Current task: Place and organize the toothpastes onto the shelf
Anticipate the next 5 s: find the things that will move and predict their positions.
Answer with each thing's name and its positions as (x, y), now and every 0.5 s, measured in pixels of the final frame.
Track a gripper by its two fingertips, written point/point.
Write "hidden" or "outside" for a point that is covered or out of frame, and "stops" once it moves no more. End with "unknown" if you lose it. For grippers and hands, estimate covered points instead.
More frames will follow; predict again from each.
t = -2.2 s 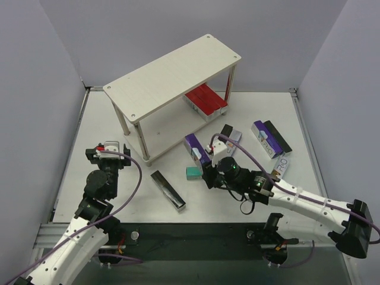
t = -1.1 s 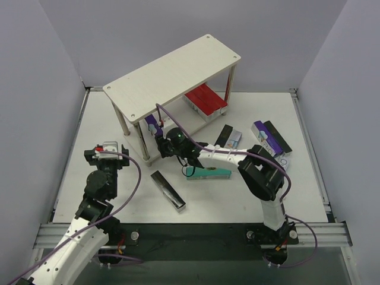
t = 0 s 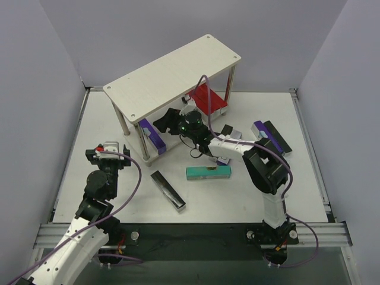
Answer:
purple toothpaste box: (152, 135) (151, 134) (150, 135) (149, 137) (148, 139) (147, 140) (147, 140) (146, 139) stops
robot's right gripper: (153, 123)/(163, 124) (145, 121)/(152, 122) (143, 132)/(147, 133) (141, 134)/(145, 135) (145, 133)/(149, 134) (151, 139)/(156, 140) (159, 143)/(163, 142) (160, 160)/(164, 159) (154, 155)/(158, 154) (152, 153)/(155, 152) (159, 151)/(167, 148)

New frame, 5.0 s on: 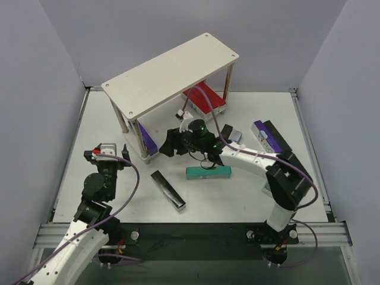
purple toothpaste box: (267, 139) (267, 139) (267, 139) (266, 139) (264, 139) (261, 138) (260, 138) (255, 140) (218, 132) (187, 127) (169, 128)
robot's right gripper: (160, 150)/(169, 147) (224, 134)/(240, 136) (263, 139)/(280, 146) (261, 140)/(278, 145) (251, 143)/(268, 145) (256, 140)/(273, 143) (254, 148)/(266, 149) (259, 154)/(265, 155) (233, 146)/(239, 145) (184, 146)/(190, 143) (166, 143)/(173, 140)

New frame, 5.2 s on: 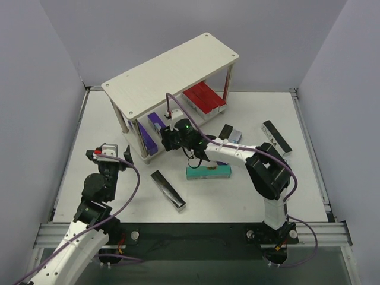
purple toothpaste box: (160, 129) (159, 129) (156, 131) (154, 132) (156, 133) (155, 132) stops
robot's right gripper: (163, 142)/(171, 138) (163, 144)/(170, 141) (162, 142)/(167, 140) (157, 144)/(167, 140) (161, 133)/(169, 133) (157, 134)/(163, 134) (154, 133)/(158, 133) (151, 133)/(156, 133) (151, 134)/(158, 135) (170, 125)/(181, 126) (185, 139)/(198, 137)

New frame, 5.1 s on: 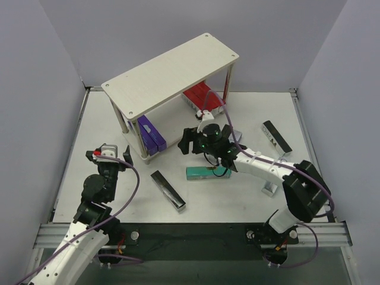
silver and purple toothpaste box: (229, 147) (229, 147) (229, 147) (229, 147) (229, 147) (230, 147) (231, 148) (233, 147) (238, 147) (237, 147) (234, 145)
robot's left gripper: (105, 144)/(128, 145) (104, 144)/(127, 145) (104, 144)/(127, 145) (104, 144)/(127, 145) (104, 144)/(127, 145) (105, 144)/(129, 145) (107, 144)/(130, 145) (108, 144)/(131, 146) (108, 144)/(131, 146) (108, 143)/(131, 146) (119, 145)/(140, 149)
robot's right gripper: (179, 144)/(192, 141) (163, 145)/(175, 141) (159, 146)/(171, 141) (171, 143)/(186, 140) (213, 154)/(232, 157) (213, 164)/(231, 167) (215, 167)/(233, 170) (214, 158)/(231, 160) (233, 158)/(250, 163) (230, 162)/(244, 165) (234, 164)/(243, 165)

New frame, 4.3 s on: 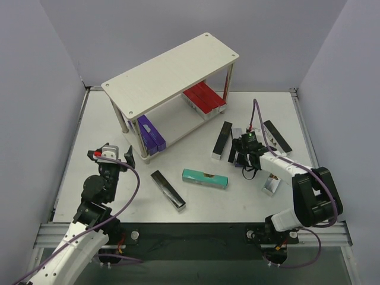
silver and purple toothpaste box: (238, 147) (235, 146) (232, 144) (216, 136) (197, 129) (188, 126) (189, 124) (192, 124) (201, 137) stops
robot's left gripper: (108, 143)/(131, 146) (113, 145)/(136, 148) (130, 151)/(148, 155) (128, 154)/(146, 156) (105, 154)/(126, 153) (104, 156)/(126, 155) (105, 156)/(126, 155) (105, 156)/(126, 155) (105, 156)/(126, 155) (107, 155)/(128, 155) (119, 154)/(139, 157)
robot's right gripper: (231, 160)/(247, 164) (234, 163)/(243, 165) (232, 163)/(241, 163) (225, 158)/(234, 154) (207, 147)/(211, 140) (201, 138)/(204, 132) (201, 137)/(204, 130) (197, 139)/(200, 131) (195, 143)/(199, 131) (199, 149)/(212, 137) (203, 151)/(214, 149)

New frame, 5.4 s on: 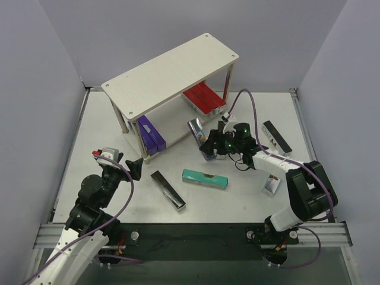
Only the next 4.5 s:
silver and purple toothpaste box: (201, 139) (201, 139) (201, 139) (201, 139) (201, 139) (201, 139) (201, 139) (199, 139) (198, 133) (196, 119)
robot's right gripper: (201, 148)/(212, 146) (208, 149)/(220, 149) (221, 148)/(236, 148) (216, 147)/(231, 146) (223, 146)/(238, 146) (217, 145)/(232, 143) (205, 154)/(218, 150) (205, 157)/(214, 154) (203, 153)/(210, 148) (204, 132)/(209, 125)

